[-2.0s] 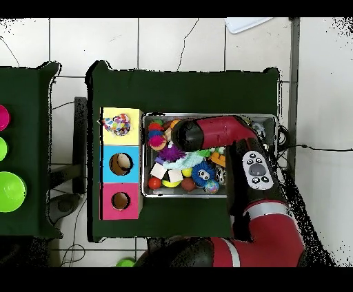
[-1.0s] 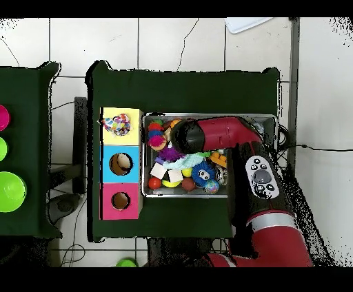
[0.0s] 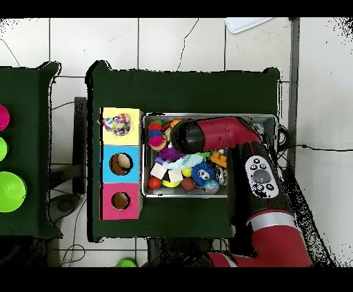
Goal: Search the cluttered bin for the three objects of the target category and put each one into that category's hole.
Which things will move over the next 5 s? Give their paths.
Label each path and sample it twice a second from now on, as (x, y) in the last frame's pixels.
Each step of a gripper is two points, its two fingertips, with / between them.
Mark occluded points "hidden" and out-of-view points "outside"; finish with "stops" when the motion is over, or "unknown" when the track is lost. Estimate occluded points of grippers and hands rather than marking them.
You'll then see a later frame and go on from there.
gripper: (190, 128)/(200, 125) (189, 128)/(199, 125) (186, 125)/(196, 122) (187, 125)/(197, 122) (189, 126)/(199, 123) (192, 128)/(199, 126) (195, 128)/(195, 128) (194, 129)/(194, 129) (192, 134)/(192, 134) (192, 130)/(192, 130) (179, 134)/(179, 134)

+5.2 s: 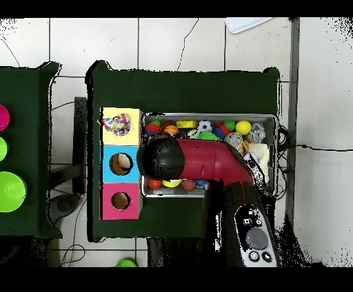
multicolored dotted cloth: hidden (147, 145) (149, 145) (165, 142) (176, 127) (179, 103) (164, 109) (150, 130) hidden hidden hidden
light blue cloth: hidden hidden hidden hidden hidden (179, 140) (179, 127) (169, 126) (173, 139) (180, 146) (184, 147)
gripper: (167, 138)/(167, 138) (145, 144)/(145, 144) (142, 145)/(142, 145) (153, 145)/(153, 145) (186, 118)/(186, 118) (189, 103)/(189, 103) (171, 109)/(171, 109) (154, 129)/(154, 129) (161, 159)/(161, 159) (176, 164)/(176, 164) (189, 157)/(189, 157)

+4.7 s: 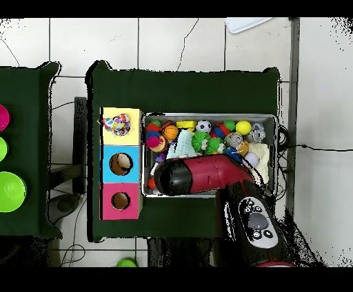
multicolored dotted cloth: hidden hidden (176, 149) (176, 149) (176, 149) (175, 150) (173, 151) (170, 150) (169, 149) (169, 143) (171, 144)
gripper: (183, 165)/(183, 165) (189, 150)/(189, 150) (185, 143)/(185, 142) (177, 146)/(188, 143) (177, 145)/(187, 143) (173, 143)/(184, 141) (166, 143)/(176, 142) (166, 141)/(166, 141) (165, 140)/(165, 140) (156, 146)/(156, 146) (150, 152)/(150, 152)

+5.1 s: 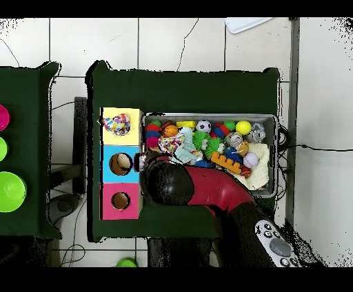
gripper: (149, 153)/(149, 153) (140, 153)/(140, 153) (131, 156)/(131, 156) (143, 152)/(148, 152) (159, 147)/(171, 145) (166, 147)/(178, 145) (167, 146)/(179, 143) (171, 149)/(182, 147) (171, 151)/(181, 149) (170, 151)/(181, 149) (175, 148)/(175, 148)

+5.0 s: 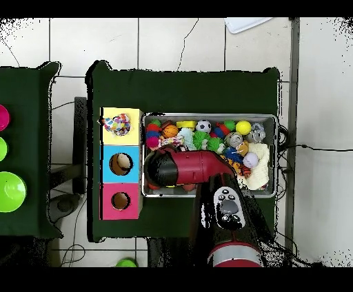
multicolored dotted cloth: (170, 145) (172, 142) (171, 128) (152, 126) (135, 130) (140, 129) (144, 127) (136, 116) (125, 111) (113, 113) (102, 119)
light blue cloth: (184, 148) (186, 145) (186, 140) (176, 136) (166, 139) (167, 138) (168, 138) (166, 135) stops
gripper: (175, 148)/(175, 148) (177, 145)/(177, 145) (175, 129)/(175, 129) (155, 133)/(155, 133) (138, 138)/(138, 138) (144, 136)/(144, 136) (150, 135)/(150, 135) (142, 121)/(142, 121) (130, 117)/(130, 117) (119, 121)/(119, 121) (108, 125)/(108, 125)

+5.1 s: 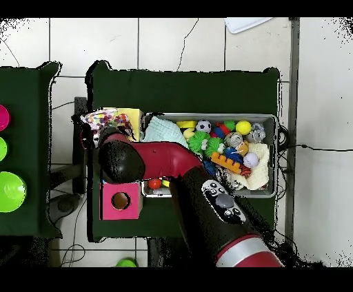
multicolored dotted cloth: (99, 120) (101, 127) (113, 125) (119, 124) (119, 126) (117, 127) (115, 125) (112, 118) (109, 106) (110, 104) (112, 104)
gripper: (107, 125)/(107, 125) (110, 133)/(110, 133) (125, 128)/(125, 128) (128, 130)/(128, 130) (128, 136)/(128, 136) (123, 141)/(123, 141) (121, 141)/(121, 141) (119, 128)/(119, 128) (118, 116)/(118, 116) (119, 116)/(119, 116) (122, 114)/(122, 114)

